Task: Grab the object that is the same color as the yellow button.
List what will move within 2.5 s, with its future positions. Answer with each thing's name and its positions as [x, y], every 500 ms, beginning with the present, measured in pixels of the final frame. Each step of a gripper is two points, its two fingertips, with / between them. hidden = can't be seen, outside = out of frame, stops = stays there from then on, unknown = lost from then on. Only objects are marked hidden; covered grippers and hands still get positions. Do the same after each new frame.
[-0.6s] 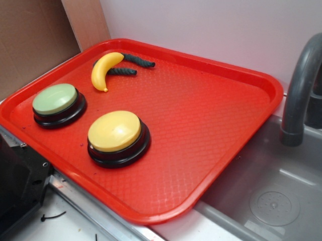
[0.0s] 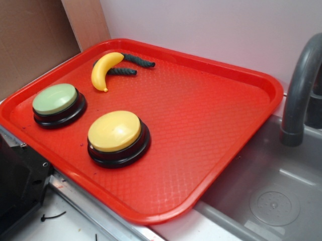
yellow toy banana: [103, 69] [103, 69] [103, 69] [103, 69] [102, 68] [102, 45]
robot's right gripper: outside [27, 6]/[59, 8] [53, 37]/[88, 38] [79, 62]/[110, 62] [92, 75]/[114, 76] [95, 53]/[113, 57]

